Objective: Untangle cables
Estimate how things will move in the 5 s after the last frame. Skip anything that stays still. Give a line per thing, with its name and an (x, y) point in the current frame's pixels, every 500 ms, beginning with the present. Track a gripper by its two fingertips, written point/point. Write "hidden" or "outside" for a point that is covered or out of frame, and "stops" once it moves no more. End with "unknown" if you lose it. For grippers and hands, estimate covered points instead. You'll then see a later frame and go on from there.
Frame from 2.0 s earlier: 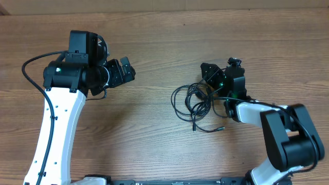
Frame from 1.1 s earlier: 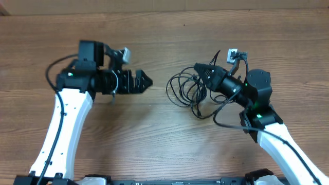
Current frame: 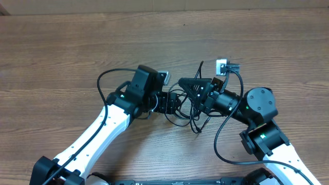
thin black cable: (191, 99) (167, 98) (172, 99) (176, 98) (181, 99) (176, 108) (166, 109) (164, 109) (164, 109) (165, 108) (168, 102)
coiled black cable bundle: (186, 107) (151, 110) (158, 99) (169, 94) (174, 94) (164, 113) (157, 117) (155, 118) (155, 118) (156, 115) (160, 107)
robot's left gripper: (164, 100)/(179, 102) (134, 110)/(134, 110) (153, 99)/(153, 99) (170, 96)/(170, 96) (179, 98)/(179, 98) (149, 110)/(165, 104) (116, 109)/(137, 97) (121, 101)/(144, 91) stops
robot's right gripper: (181, 80)/(181, 80) (206, 70)/(206, 70) (202, 93)/(209, 95) (179, 107)/(187, 109) (188, 109)/(191, 110) (185, 108)/(195, 112) (184, 109)/(199, 117) (167, 113)/(181, 111) (161, 110)/(169, 108) (160, 111)/(167, 110) (161, 107)/(161, 107)

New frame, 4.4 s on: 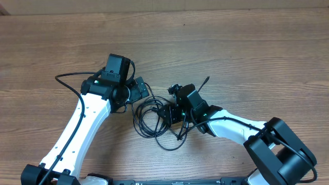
thin black cable: (164, 109) (168, 104) (173, 98) (177, 96) (172, 97) (171, 98) (170, 99) (166, 103) (163, 101) (161, 99) (158, 100)
coiled black cable bundle: (155, 118) (159, 109) (165, 102) (172, 99) (170, 99) (170, 101) (168, 103) (164, 107) (156, 104) (148, 103) (146, 104)
robot's left gripper: (122, 102)/(144, 91) (122, 103)/(144, 92) (124, 104)/(142, 94) (141, 117)/(159, 106) (150, 109)/(155, 105) (145, 116)/(159, 105) (142, 111)/(154, 104) (161, 112)/(161, 112) (145, 102)/(145, 102) (140, 105)/(140, 105) (139, 110)/(140, 110)
robot's right gripper: (159, 112)/(167, 110) (162, 109)/(162, 109) (176, 88)/(176, 88) (171, 91)/(171, 91) (169, 92)/(169, 92) (169, 93)/(169, 93) (169, 92)/(169, 92) (167, 93)/(167, 93) (194, 104)/(195, 104) (171, 118)/(183, 122) (163, 110)/(175, 113)

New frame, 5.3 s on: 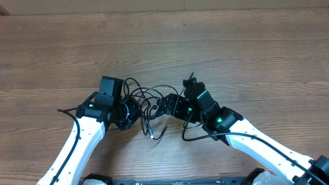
thin black cable: (156, 102) (159, 103) (160, 103) (160, 103) (159, 101) (159, 102) (159, 102) (163, 105) (167, 107) stops
coiled black cable bundle: (145, 106) (147, 106) (149, 106) (146, 106) (144, 106) (144, 108) (144, 109) (149, 111) (154, 112) (152, 113) (151, 115)
robot's left gripper: (141, 113)/(142, 113) (152, 107)/(152, 107) (143, 103)/(144, 103) (123, 99)/(123, 99) (132, 97)/(133, 97) (139, 86)/(141, 86) (139, 88)/(142, 87) (148, 98)/(148, 98) (154, 101)/(154, 101) stops
robot's right gripper: (160, 102)/(172, 107) (169, 104)/(180, 109) (178, 115)/(178, 115) (209, 113)/(209, 113) (194, 105)/(207, 111) (162, 116)/(172, 113) (155, 121)/(163, 113) (158, 84)/(166, 93) (163, 83)/(166, 88) (161, 93)/(165, 96) (160, 103)/(164, 105)

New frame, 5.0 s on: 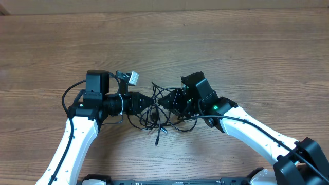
thin black cable: (166, 108) (163, 108) (162, 107) (167, 100) (169, 101) (182, 85) (193, 90) (193, 90) (192, 90) (191, 91) (188, 88)
coiled black cable bundle: (151, 115) (150, 115) (149, 116) (155, 118) (155, 120) (158, 100) (137, 85) stops
robot's left gripper: (152, 101)/(153, 101) (152, 101)/(153, 101) (131, 109)/(143, 103) (147, 100)/(162, 96) (154, 131)/(172, 120) (151, 104)/(152, 103) (118, 99)/(121, 95) (118, 102)/(131, 84) (118, 102)/(131, 84) (118, 102)/(131, 84) (119, 99)/(131, 84)
robot's right gripper: (160, 102)/(164, 104) (157, 106)/(159, 109) (164, 101)/(164, 101) (173, 91)/(173, 91) (173, 90)/(173, 90) (233, 58)/(234, 58) (275, 64)/(276, 65) (196, 97)/(205, 105) (169, 100)/(181, 113) (173, 112)/(173, 112) (172, 100)/(172, 100)

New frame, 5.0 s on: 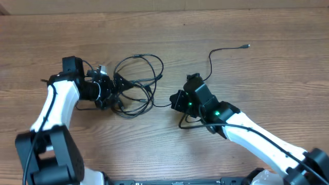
thin black cable: (188, 87) (187, 85) (188, 85) (195, 90) (204, 100) (233, 96) (262, 83) (290, 71) hidden hidden hidden
coiled black cable bundle: (138, 86) (144, 89) (144, 89) (139, 84) (117, 78) (99, 87) (118, 86) (138, 85) stops
robot's left gripper: (120, 99)/(132, 85) (134, 122)/(147, 103) (137, 130)/(143, 114) (114, 95)/(114, 95) (78, 85)/(78, 84) (83, 95)/(83, 94) (118, 97)/(131, 88) (121, 100)/(143, 88) stops
robot's right gripper: (173, 98)/(173, 98) (181, 87)/(181, 87) (182, 88)/(182, 88) (190, 105)/(190, 105) (242, 116)/(242, 116) (261, 94)/(261, 94) (267, 63)/(267, 63) outside outside outside outside

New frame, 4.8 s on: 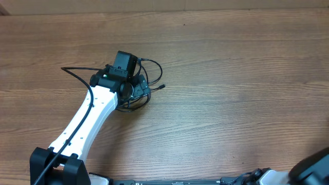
coiled black cable bundle: (138, 85) (138, 85) (138, 85) (138, 85) (138, 85) (138, 85) (140, 86) (141, 86) (136, 83) (131, 81) (129, 80)
robot's left gripper: (121, 100)/(143, 88) (121, 100)/(143, 88) (121, 100)/(143, 88) (122, 101)/(141, 91) (122, 112)/(132, 97) (125, 110)/(131, 99) (124, 104)/(124, 103) (118, 107)/(129, 92) (122, 108)/(129, 98) (123, 77)/(123, 77) (116, 45)/(116, 45)
robot's right gripper: outside outside (227, 68)/(248, 79) (217, 95)/(238, 106) (219, 100)/(241, 108) (219, 100)/(241, 109) (219, 101)/(241, 110) (219, 101)/(241, 109) (219, 100)/(241, 109) (219, 99)/(241, 109) (210, 80)/(228, 90)

